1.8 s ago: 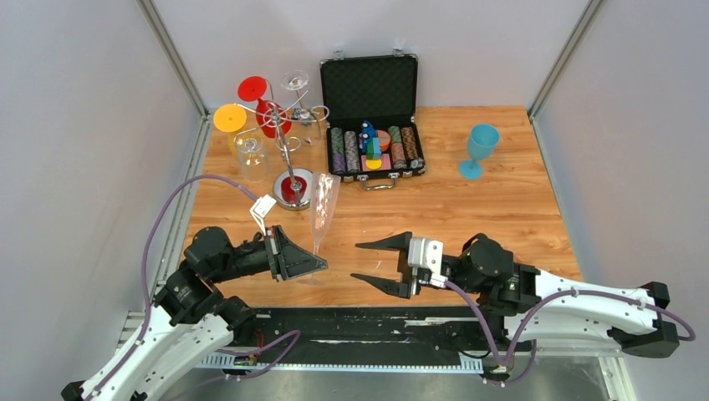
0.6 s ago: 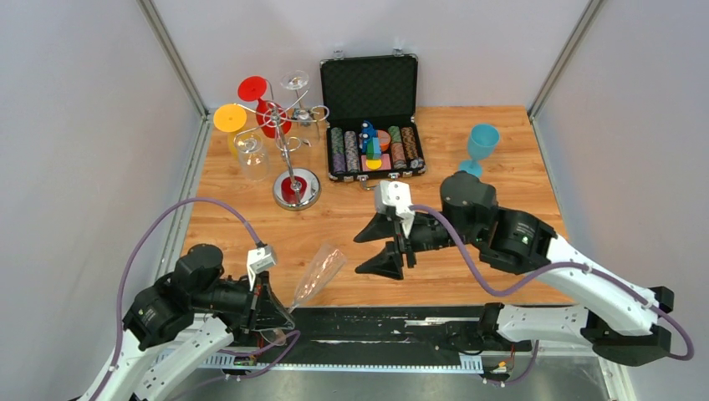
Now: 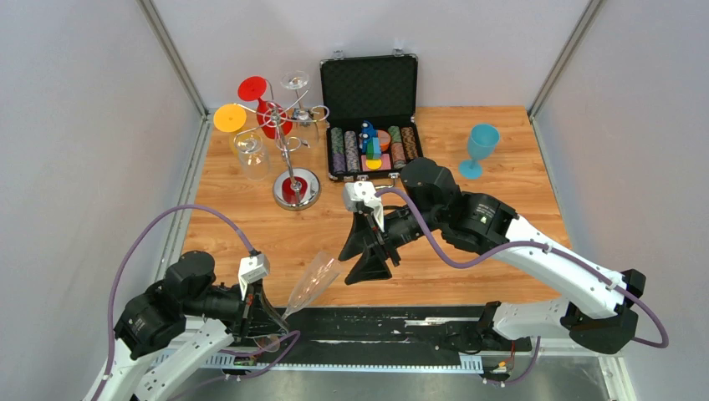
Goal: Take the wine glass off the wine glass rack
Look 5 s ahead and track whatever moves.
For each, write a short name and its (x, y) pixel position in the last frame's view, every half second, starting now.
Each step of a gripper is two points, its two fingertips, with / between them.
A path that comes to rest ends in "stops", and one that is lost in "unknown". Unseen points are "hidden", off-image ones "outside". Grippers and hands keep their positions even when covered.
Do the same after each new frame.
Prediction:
clear champagne flute: (304, 291) (302, 293) (301, 294) (301, 294) (303, 299) (336, 271) (404, 206) (453, 172) (470, 174) stops
robot's left gripper: (288, 329)/(288, 329) (287, 330)/(287, 330) (287, 329)/(287, 329) (287, 329)/(287, 329) (287, 316)/(289, 332) (281, 292)/(287, 323) (286, 261)/(297, 291) (289, 246)/(305, 272) stops
robot's right gripper: (345, 280)/(340, 260) (335, 283)/(329, 267) (330, 283)/(324, 270) (325, 281)/(324, 280) (325, 285)/(325, 284) (354, 266)/(354, 264) (410, 195)/(411, 194) (451, 169)/(452, 169) (473, 165)/(474, 165) (476, 168)/(477, 168) (472, 166)/(480, 166)

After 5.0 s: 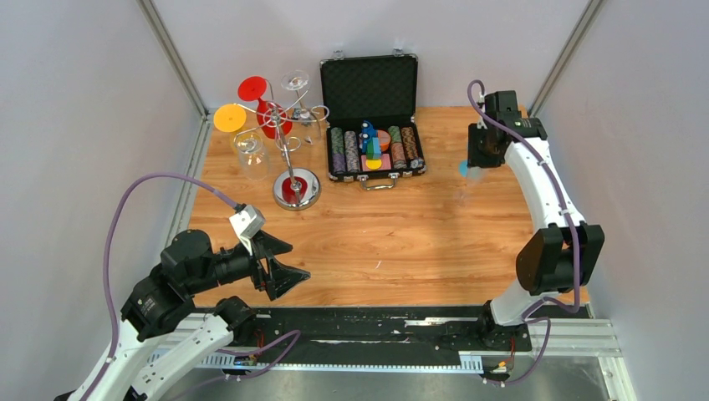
robot's left gripper: (293, 247)/(310, 272) (293, 247)/(310, 271) (287, 235)/(309, 254) (260, 198)/(292, 205) (245, 168)/(281, 168) (227, 148)/(267, 146) (207, 137)/(247, 129) (197, 157)/(234, 145) (190, 186)/(228, 174) (202, 201)/(238, 191) (212, 207)/(246, 199)
robot's right gripper: (472, 165)/(481, 165) (470, 153)/(486, 154) (465, 122)/(484, 124) (413, 132)/(429, 129) (391, 148)/(405, 142) (352, 151)/(363, 142) (309, 140)/(320, 127) (283, 123)/(294, 109) (267, 110)/(279, 95) (261, 112)/(269, 101) (264, 104)/(267, 101)

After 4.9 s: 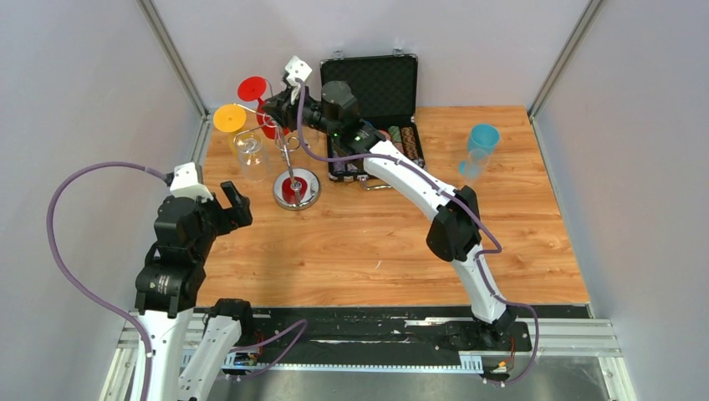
chrome wine glass rack: (286, 151) (286, 151) (286, 151) (285, 151) (286, 152) (287, 152) (288, 153) (291, 158) (295, 160) (305, 158) (325, 170)
red wine glass: (265, 109) (262, 109) (261, 109) (259, 110) (261, 112) (262, 112) (263, 113) (265, 118) (268, 118) (277, 113) (297, 124)
yellow wine glass: (238, 133) (237, 135) (237, 136) (236, 139) (237, 141) (239, 142) (240, 143) (241, 147) (245, 148) (253, 144) (272, 156)
clear round wine glass: (253, 157) (255, 155) (255, 159) (254, 163) (256, 166) (257, 167) (258, 168) (262, 168) (265, 170) (275, 170) (294, 184)
clear slender glass: (302, 107) (302, 107) (301, 108) (300, 109) (301, 111) (302, 111) (303, 112) (306, 116) (309, 117) (320, 113) (340, 125)
robot's left gripper: (211, 207)/(246, 198) (214, 208)/(248, 200) (214, 210)/(248, 202) (211, 212)/(245, 203) (207, 216)/(242, 207) (206, 218)/(241, 210) stops
robot's right gripper: (264, 105)/(267, 101) (265, 102)/(266, 101) (264, 103)/(265, 102) (263, 105)/(264, 104) (266, 108)/(267, 107) (267, 110)/(268, 109) (269, 109)/(270, 108) (270, 111)/(271, 110) (274, 113)/(275, 112) (287, 105)/(288, 104) (310, 117)/(310, 116)

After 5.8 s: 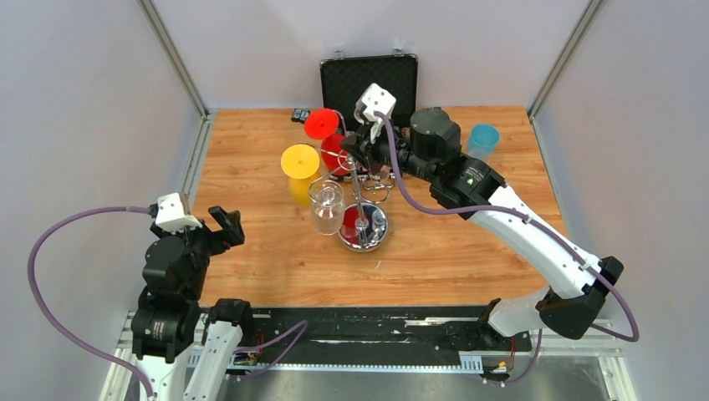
red wine glass: (330, 143) (335, 149) (341, 152) (345, 151) stops
yellow wine glass: (304, 175) (310, 180) (315, 181) (318, 180) stops
clear slender glass: (373, 144) (379, 149) (383, 152) (387, 153) stops
robot's left gripper: (200, 220)/(236, 210) (200, 220)/(236, 210) (200, 220)/(236, 211) (200, 220)/(236, 211) (201, 219)/(236, 211) (201, 219)/(237, 211) (202, 219)/(237, 211) (202, 220)/(237, 211) (203, 219)/(238, 211) (226, 213)/(259, 209) (258, 200)/(283, 197)
robot's right gripper: (342, 141)/(342, 140) (347, 153)/(347, 152) (354, 154)/(355, 153) (357, 154)/(358, 153) (358, 153)/(359, 152) (358, 151)/(359, 150) (357, 150)/(359, 149) (353, 152)/(361, 145) (352, 150)/(369, 136) (381, 164)/(408, 140) (411, 211)/(436, 192)

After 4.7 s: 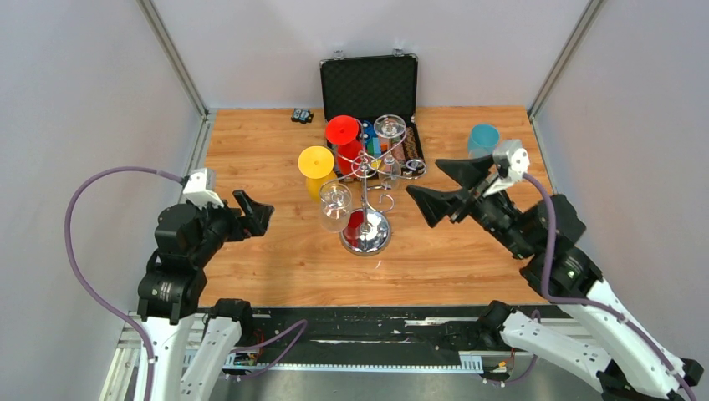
robot's left gripper: (241, 209)/(271, 205) (269, 193)/(288, 190) (289, 183)/(296, 179) (305, 185)/(312, 181) (311, 187)/(321, 182) (316, 187)/(325, 183) (320, 189)/(330, 185) (325, 187)/(335, 184) (328, 189)/(339, 185) stops
robot's right gripper: (406, 185)/(433, 161) (410, 230)/(433, 214) (410, 239)/(432, 224) (410, 240)/(431, 227) (409, 241)/(429, 228) (409, 241)/(429, 228) (410, 244)/(430, 231) (411, 245)/(431, 233) stops

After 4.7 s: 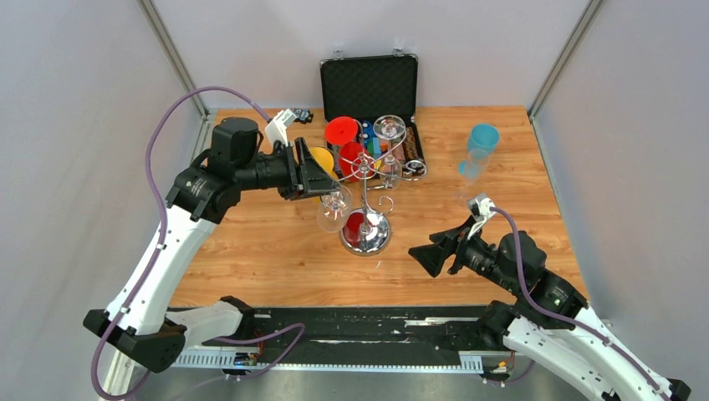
robot's left gripper: (331, 191)/(341, 187) (332, 192)/(340, 189) (330, 195)/(336, 193) (327, 200)/(334, 198) (328, 199)/(335, 197) (330, 197)/(337, 195) (333, 197)/(340, 194) (336, 197)/(338, 196) (337, 195)/(337, 195) (336, 195)/(336, 195) (330, 198)/(330, 198)

